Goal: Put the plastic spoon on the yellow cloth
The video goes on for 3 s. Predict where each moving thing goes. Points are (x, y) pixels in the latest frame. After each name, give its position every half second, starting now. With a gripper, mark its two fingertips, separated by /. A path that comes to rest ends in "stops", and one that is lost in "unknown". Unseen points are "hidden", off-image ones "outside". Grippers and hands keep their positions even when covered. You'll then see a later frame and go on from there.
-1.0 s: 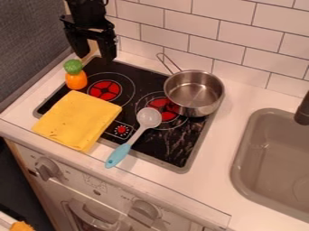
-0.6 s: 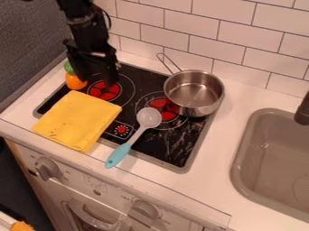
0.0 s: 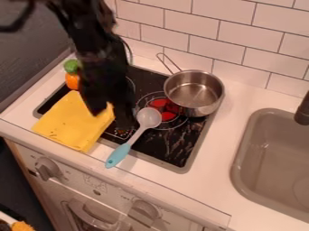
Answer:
plastic spoon with blue handle: (135, 136) (137, 137) (135, 128) (120, 104) (86, 91) (81, 106) (80, 109)
black robot gripper: (96, 114)/(125, 128) (106, 140)/(131, 155) (109, 146)/(129, 159) (92, 121)/(108, 129) (62, 110)/(76, 117) (57, 124)/(70, 131) (56, 127)/(69, 135)

